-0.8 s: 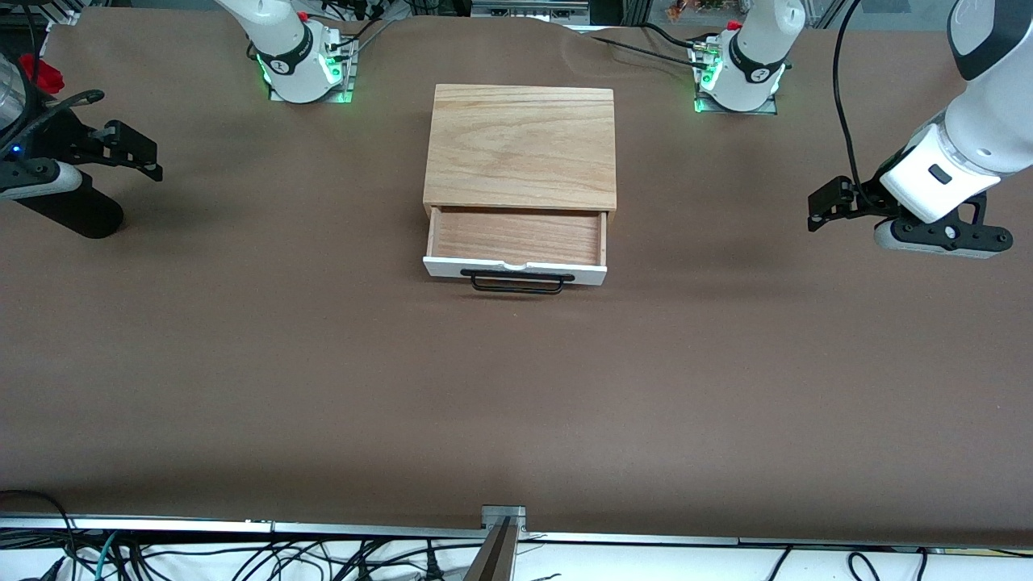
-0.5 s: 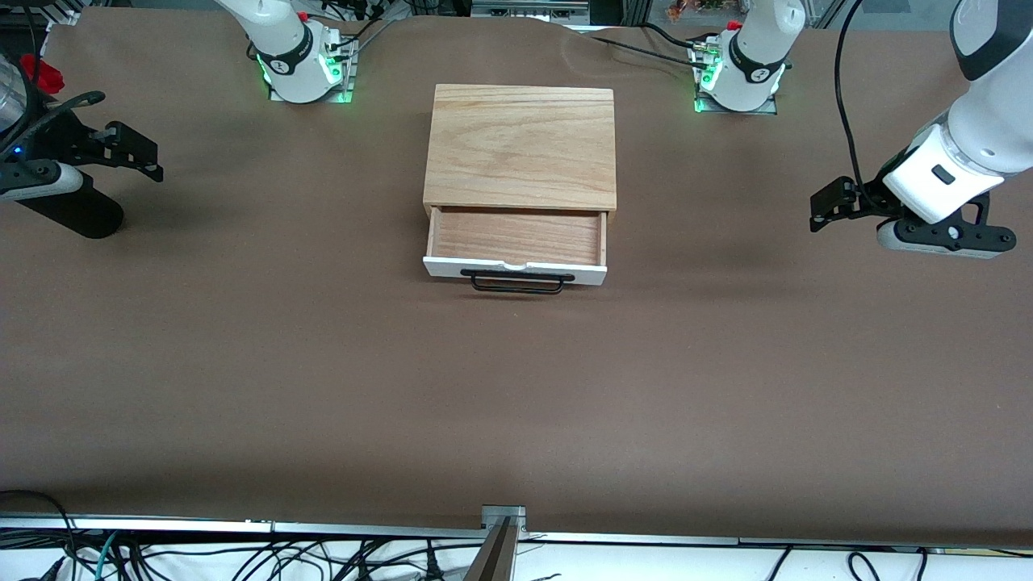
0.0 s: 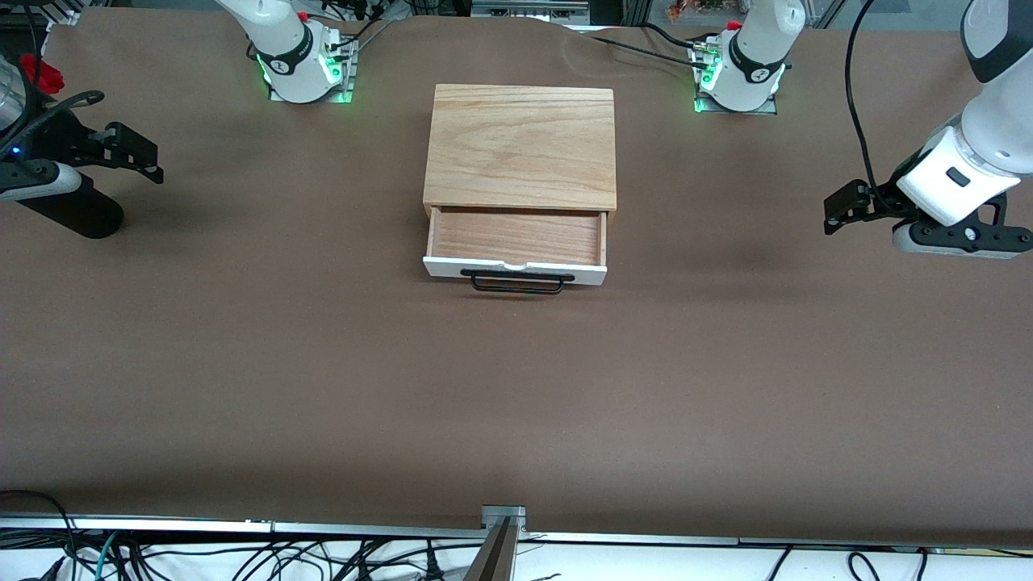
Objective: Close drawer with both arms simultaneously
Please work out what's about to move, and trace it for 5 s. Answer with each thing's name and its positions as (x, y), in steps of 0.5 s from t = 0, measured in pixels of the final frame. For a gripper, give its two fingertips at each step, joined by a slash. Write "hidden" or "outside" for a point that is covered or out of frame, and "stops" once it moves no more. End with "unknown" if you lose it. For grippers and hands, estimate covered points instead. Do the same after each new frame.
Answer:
robot's left gripper: (826, 229)/(890, 234) (832, 227)/(896, 235) (837, 225)/(901, 233) (837, 225)/(902, 232) (837, 225)/(902, 232) (836, 224)/(901, 232) (836, 224)/(901, 232) (836, 224)/(901, 232) (794, 217)/(854, 229) (673, 229)/(722, 250) (587, 265)/(628, 284)
robot's right gripper: (95, 188)/(159, 179) (95, 188)/(159, 179) (93, 188)/(158, 179) (93, 188)/(158, 179) (95, 188)/(159, 179) (100, 189)/(164, 179) (100, 190)/(164, 180) (107, 192)/(170, 180) (185, 224)/(238, 208) (305, 289)/(348, 279) (398, 308)/(437, 300)

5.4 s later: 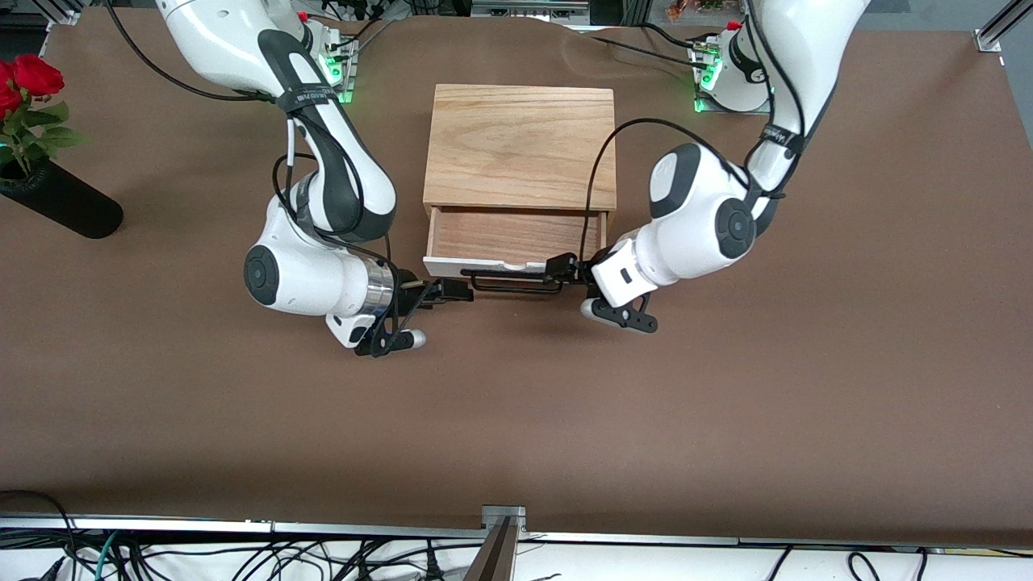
white-fronted wooden drawer: (516, 229) (516, 228) (517, 218) (518, 197) (519, 184) stops
robot's left gripper: (542, 280)/(582, 293) (534, 274)/(573, 286) (532, 266)/(571, 278) (533, 239)/(571, 253) (536, 226)/(573, 240) (538, 216)/(576, 230) (561, 210)/(601, 226) (654, 252)/(702, 267) (738, 265)/(795, 277) (814, 240)/(878, 249) (854, 236)/(920, 245)
robot's right gripper: (432, 303)/(470, 295) (435, 292)/(473, 286) (439, 285)/(476, 278) (442, 264)/(479, 256) (448, 235)/(485, 226) (447, 225)/(483, 216) (385, 259)/(425, 251) (237, 285)/(287, 280) (156, 255)/(210, 246) (114, 227)/(174, 220) (109, 194)/(173, 187)

